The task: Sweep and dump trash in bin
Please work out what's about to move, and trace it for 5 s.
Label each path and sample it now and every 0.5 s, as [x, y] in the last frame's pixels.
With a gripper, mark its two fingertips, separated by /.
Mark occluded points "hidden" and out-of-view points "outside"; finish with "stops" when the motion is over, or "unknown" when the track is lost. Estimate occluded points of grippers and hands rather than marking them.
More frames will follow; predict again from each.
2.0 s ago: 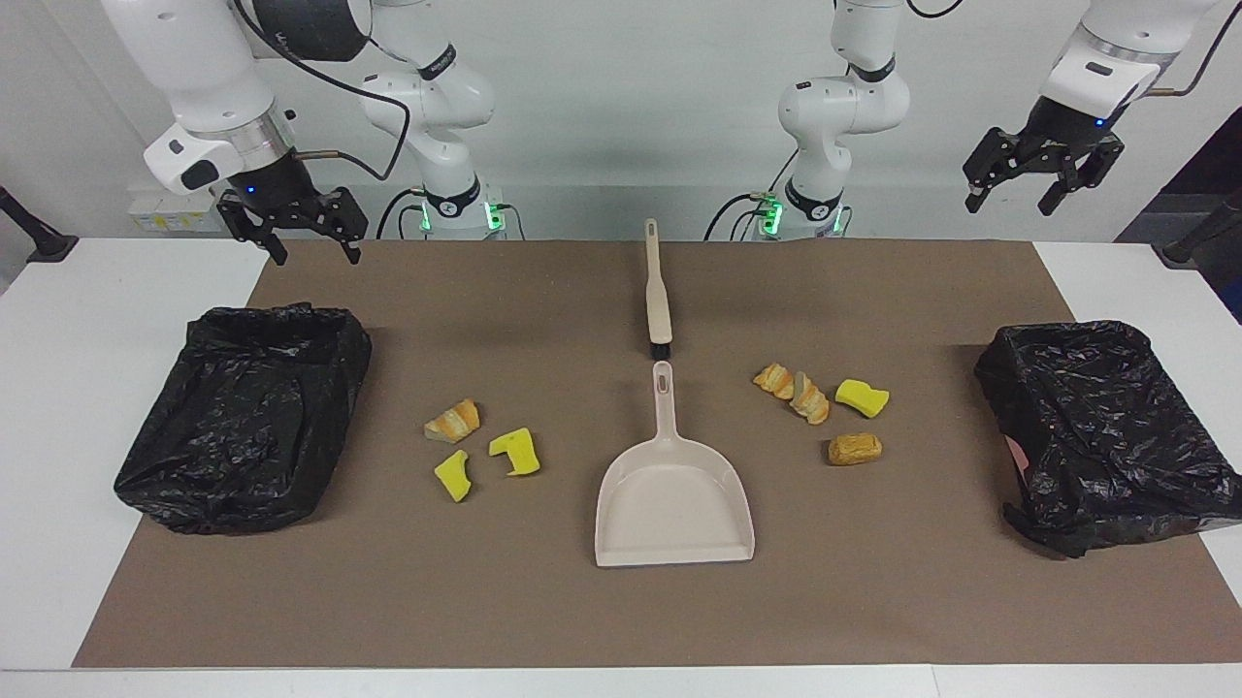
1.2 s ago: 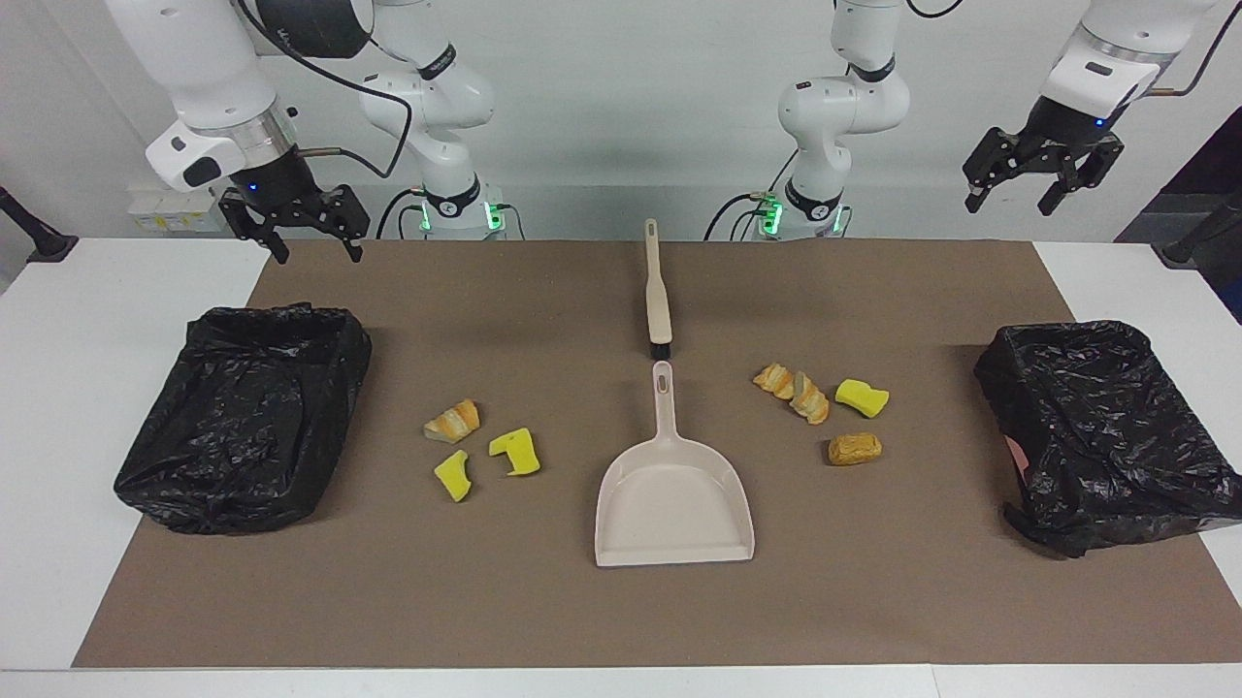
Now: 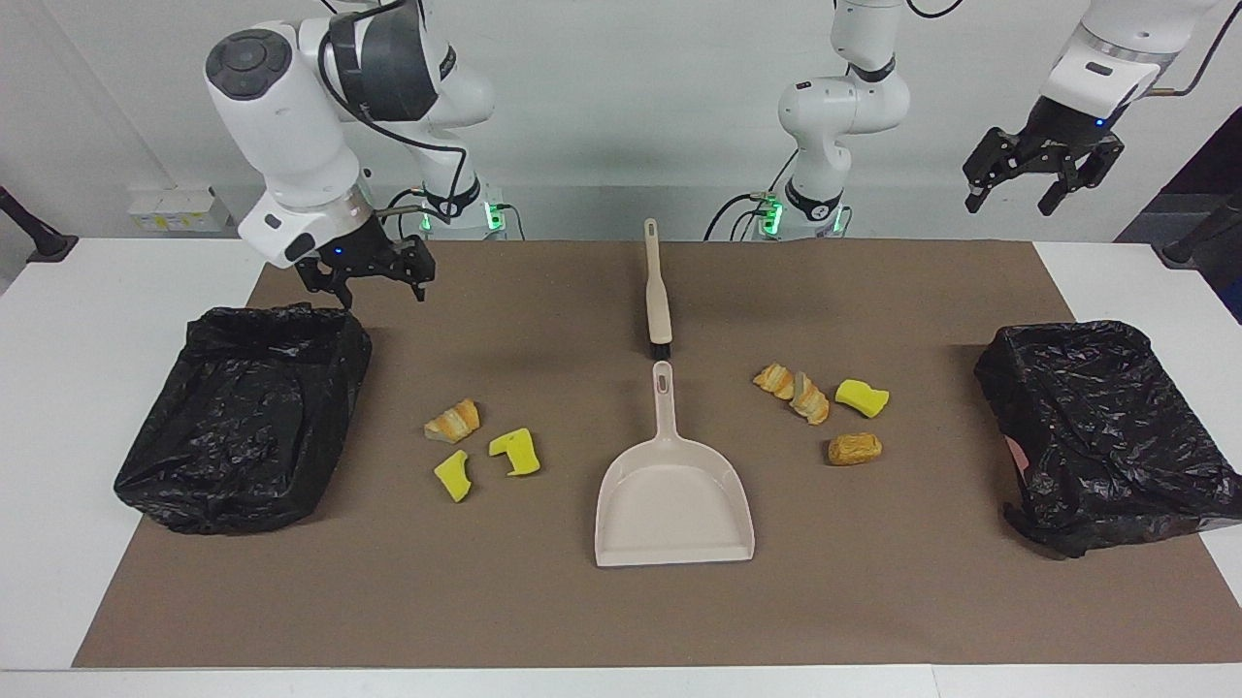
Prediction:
beige dustpan: [673, 493] [673, 493] [673, 493] [673, 493] [673, 493] [673, 491] [669, 484] [644, 476] [594, 457] [578, 434] [563, 420]
robot's left gripper: [975, 208]/[1043, 209] [975, 208]/[1043, 209] [975, 208]/[1043, 209] [975, 208]/[1043, 209] [975, 208]/[1043, 209] [975, 208]/[1043, 209] [974, 208]/[1042, 209] [947, 211]/[1014, 215] [821, 219]/[883, 221] [703, 239]/[756, 239] [638, 268]/[685, 267]
robot's right gripper: [353, 303]/[420, 297] [442, 363]/[507, 358] [538, 402]/[600, 400] [619, 416]/[675, 414] [649, 418]/[690, 415] [651, 410]/[673, 409] [646, 402]/[664, 401] [595, 396]/[613, 390] [513, 399]/[527, 385] [504, 402]/[510, 384] [480, 410]/[482, 392]

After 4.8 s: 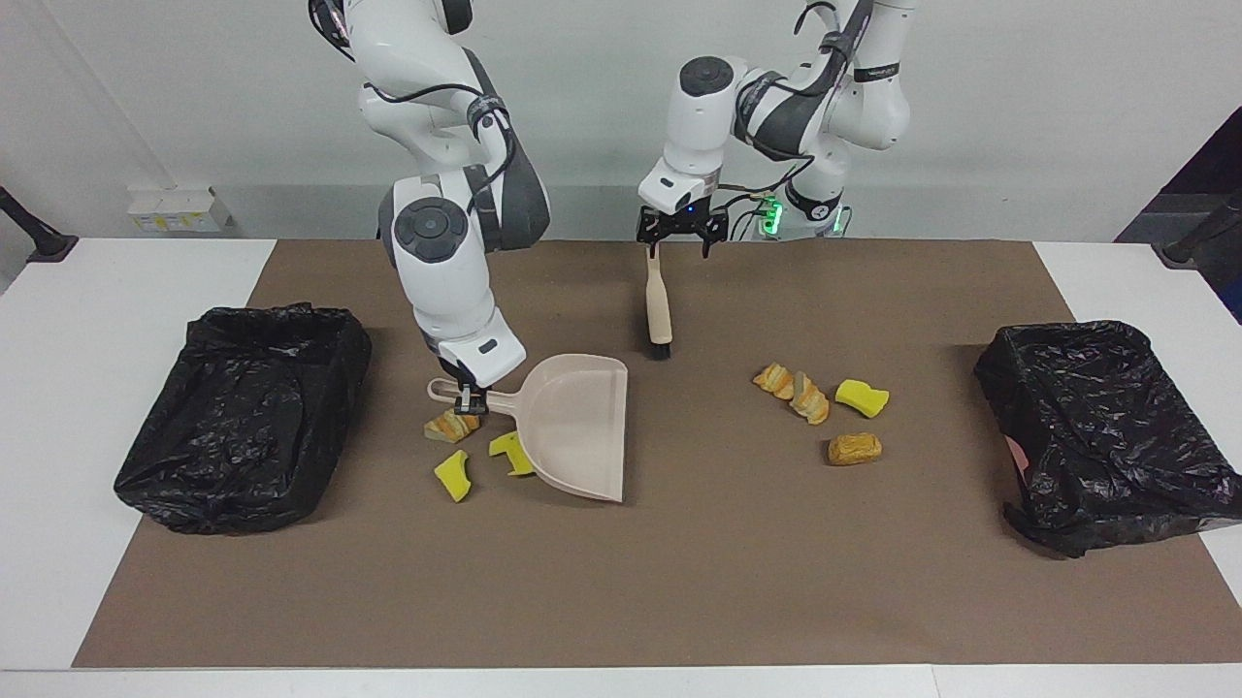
beige dustpan: [563, 423] [563, 415] [565, 413] [567, 413] [586, 410] [604, 407] [619, 405] stops
beige hand brush: [656, 295] [656, 295] [657, 295] [672, 299] [766, 319] [859, 339] [925, 356] [859, 356] [770, 353] [720, 365] [720, 363]
small striped croissant: [774, 380] [774, 380] [774, 380] [774, 380] [774, 380] [774, 380] [774, 380] [769, 377] [741, 374] [698, 385] [696, 386]
small striped croissant: [809, 397] [809, 397] [809, 397] [809, 397] [809, 397] [809, 397] [809, 397] [787, 403] [715, 421] [650, 435] [634, 431]
yellow sponge piece: [862, 397] [862, 397] [862, 397] [862, 397] [862, 397] [862, 397] [861, 397] [831, 400] [750, 409] [690, 420] [678, 416]
robot's left gripper: [653, 256]/[701, 256] [629, 265]/[673, 263] [634, 262]/[658, 261] [653, 263]/[665, 262] [742, 265]/[756, 264] [878, 294]/[893, 293] [901, 311]/[915, 311] [838, 315]/[851, 314] [744, 312]/[756, 311] [696, 322]/[709, 322] [689, 323]/[702, 323]
robot's right gripper: [482, 411]/[485, 393] [483, 407]/[485, 389] [486, 405]/[488, 388] [488, 405]/[489, 388] [533, 398]/[533, 382] [547, 402]/[547, 386] stops

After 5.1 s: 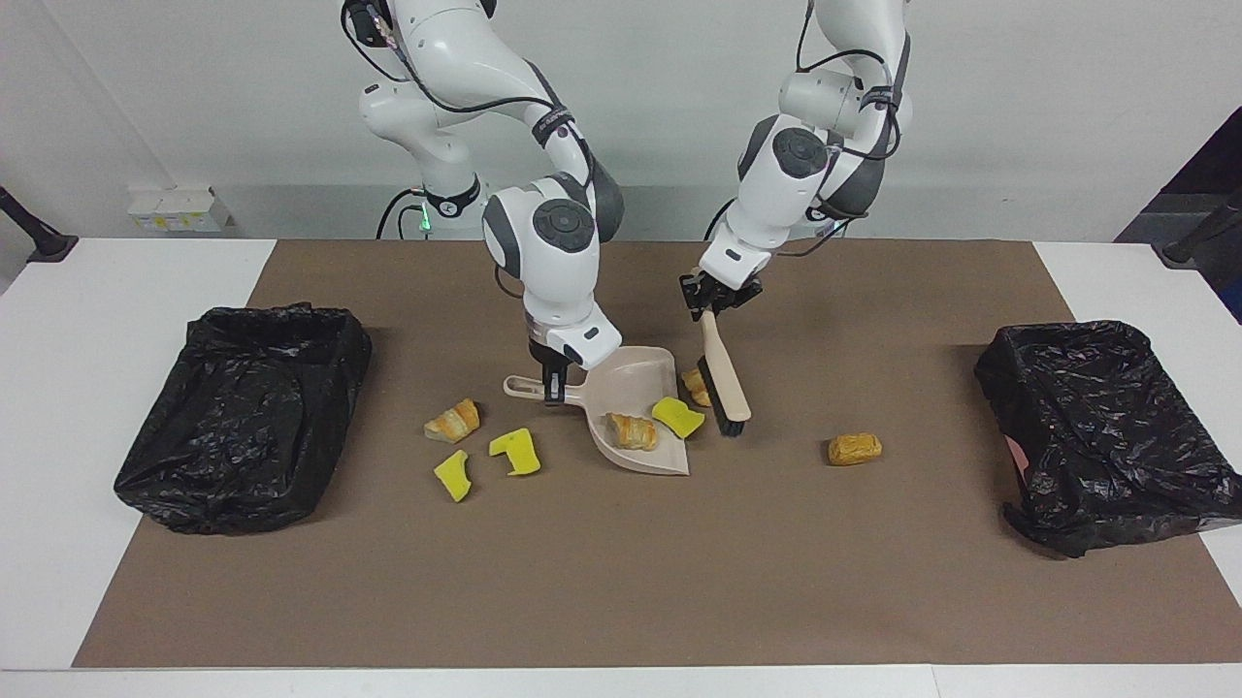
beige hand brush: [720, 363] [723, 336] [698, 335] [700, 343] [769, 356] [886, 390] [905, 424] [827, 397] [745, 377] [690, 364] [678, 359]
small striped croissant: [697, 386] [700, 386] [693, 390] [693, 393] [699, 392] [701, 390] [701, 390] [701, 390] [699, 390] [654, 378] [629, 382]
yellow sponge piece: [677, 415] [677, 415] [676, 416] [673, 418] [671, 419] [671, 419] [671, 419] [673, 421] [673, 421] [622, 405] [609, 400]
golden bread roll: [854, 448] [854, 448] [854, 448] [854, 448] [854, 448] [854, 448] [854, 448] [800, 438] [720, 420] [661, 415] [652, 415]
robot's left gripper: [696, 317]/[709, 317] [710, 285]/[722, 282] [677, 295]/[690, 295] [669, 295]/[682, 297] [737, 303]/[750, 303] [883, 339]/[898, 338] [890, 378]/[905, 379] [807, 348]/[821, 348] [728, 324]/[741, 325] [675, 317]/[688, 319] [664, 313]/[676, 314]

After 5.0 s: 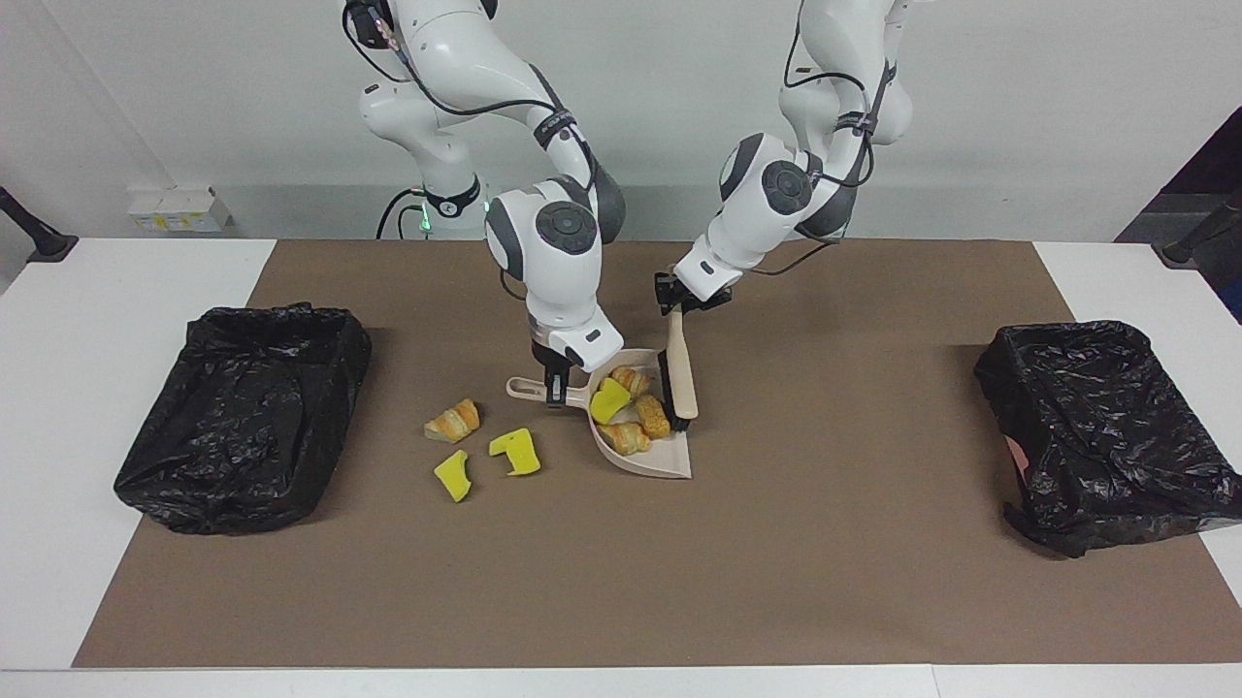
beige dustpan: [625, 409] [611, 417] [597, 426] [524, 416] [410, 388] [276, 350] [202, 361] [181, 369] [176, 364] [154, 333] [152, 337]
beige hand brush: [677, 359] [725, 363] [772, 368] [823, 356] [739, 328] [670, 302] [657, 293] stops
small striped croissant: [629, 382] [619, 388] [610, 395] [543, 381] [435, 354] [305, 318] [239, 331] [249, 353] [300, 352] stops
small striped croissant: [625, 438] [609, 446] [593, 453] [518, 445] [400, 419] [265, 381] [186, 389] [207, 416] [242, 421] [264, 421] [272, 432]
yellow sponge piece: [609, 399] [595, 405] [581, 411] [506, 401] [393, 375] [259, 338] [186, 343] [203, 364] [230, 368] [216, 342] [252, 378]
golden bread roll: [652, 415] [644, 425] [635, 435] [566, 422] [451, 396] [315, 356] [243, 373] [257, 399] [284, 400] [298, 401] [297, 401]
robot's left gripper: [664, 313]/[677, 315] [683, 319]/[696, 320] [741, 317]/[756, 316] [791, 302]/[806, 300] [717, 281]/[731, 280] [646, 261]/[658, 260] [634, 251]/[646, 250] [636, 257]/[648, 256] [629, 265]/[656, 263] [636, 277]/[680, 271] [705, 313]/[752, 303]
robot's right gripper: [554, 405]/[554, 389] [548, 409]/[549, 393] [524, 414]/[527, 398] [431, 406]/[435, 388] [313, 381]/[320, 363] [167, 339]/[176, 322] [68, 328]/[81, 311] [68, 325]/[83, 308] [78, 315]/[91, 296] [30, 266]/[46, 248] [41, 279]/[53, 260]

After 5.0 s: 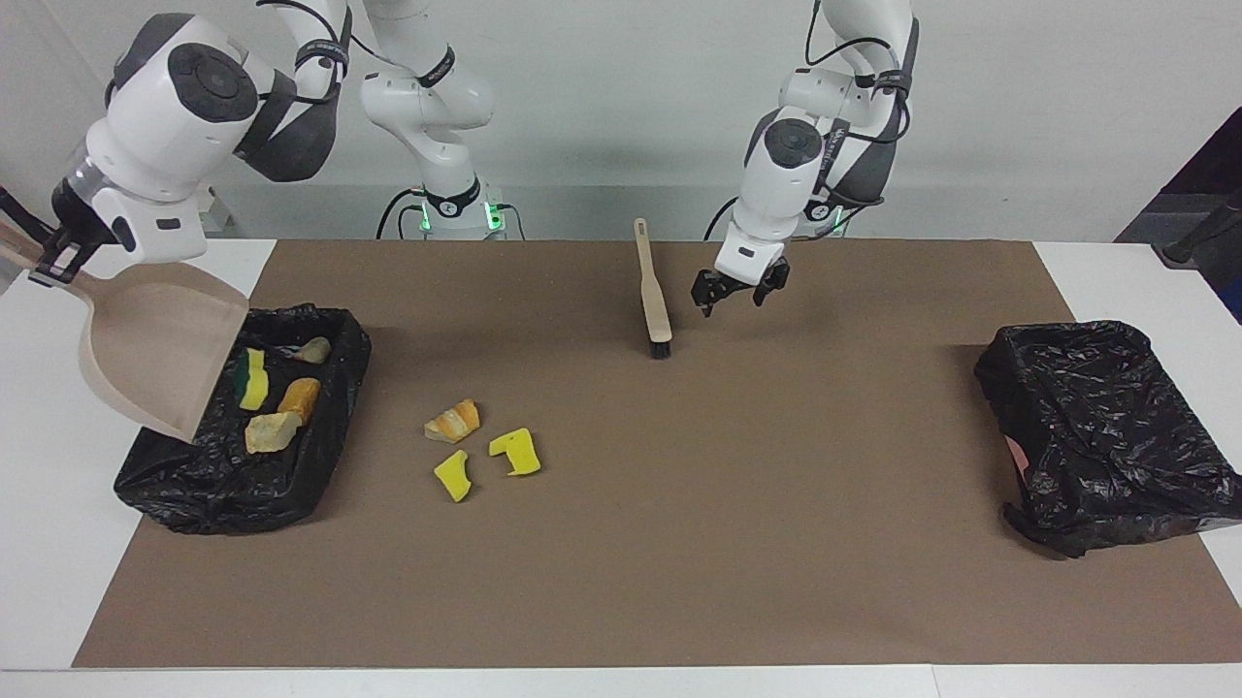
beige dustpan: [151, 337] [190, 339] [267, 376] [345, 414] [481, 430] [600, 450] [648, 489] stops
robot's left gripper: [703, 313]/[750, 303] [808, 316]/[859, 310] [892, 290]/[948, 290] [931, 256]/[992, 256] [949, 268]/[1011, 267] [945, 270]/[1006, 268] [945, 270]/[1005, 268] [946, 273]/[1008, 271] [944, 320]/[1008, 320] [829, 361]/[892, 363] [709, 398]/[767, 399]
robot's right gripper: [42, 279]/[55, 260] [74, 288]/[85, 269] [188, 324]/[197, 306] [253, 331]/[275, 320] [438, 340]/[459, 334] [581, 361]/[600, 360] [630, 409]/[652, 408] [633, 383]/[688, 380] [628, 299]/[681, 297] [621, 259]/[667, 254] [622, 247]/[665, 243]

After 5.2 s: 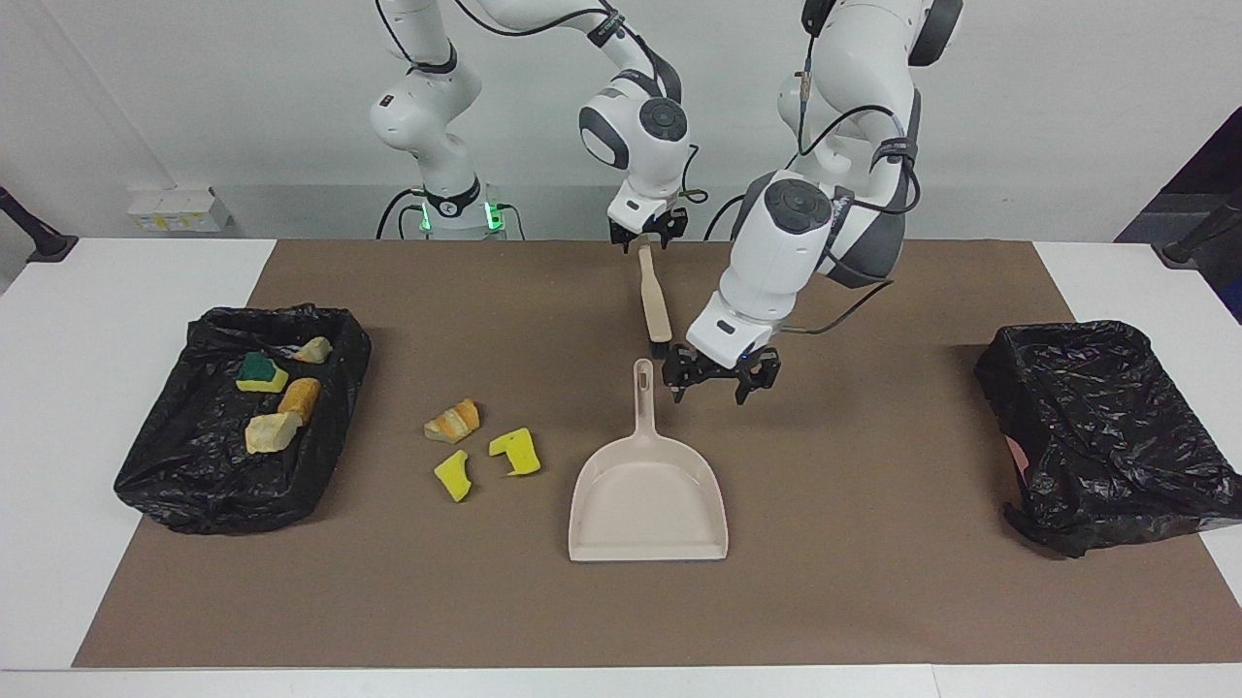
beige dustpan: [648, 489] [648, 489] [649, 489] [664, 491] [689, 472] [704, 440] [690, 414] [671, 403] [664, 399] stops
beige hand brush: [652, 295] [649, 294] [623, 290] [545, 307] [453, 365] [411, 413] [429, 434] [478, 433] [507, 421] [515, 404] [524, 387]
small striped croissant: [452, 421] [452, 421] [452, 421] [452, 421] [452, 421] [452, 421] [467, 417] [499, 405] [516, 398] stops
yellow sponge piece: [452, 475] [452, 475] [452, 475] [452, 475] [452, 475] [452, 475] [465, 477] [508, 474] [534, 467] [538, 459] [542, 452]
L-shaped yellow sponge piece: [514, 450] [514, 450] [514, 450] [514, 450] [514, 450] [514, 450] [514, 450] [531, 443] [565, 429] [605, 413] [645, 396]
robot's left gripper: [677, 399]/[734, 400] [630, 404]/[684, 403] [630, 411]/[676, 411] [656, 418]/[674, 419] [720, 392]/[738, 400] [771, 381]/[784, 395] [757, 366]/[766, 381] [734, 363]/[742, 378] [725, 357]/[733, 372] stops
robot's right gripper: [625, 248]/[661, 245] [636, 251]/[649, 249] [611, 239]/[623, 239] [546, 247]/[560, 246] [449, 298]/[464, 298] [393, 358]/[410, 358] [420, 369]/[435, 367] [474, 367]/[489, 367] [522, 360]/[536, 358] [595, 331]/[609, 327] [537, 316]/[552, 313]

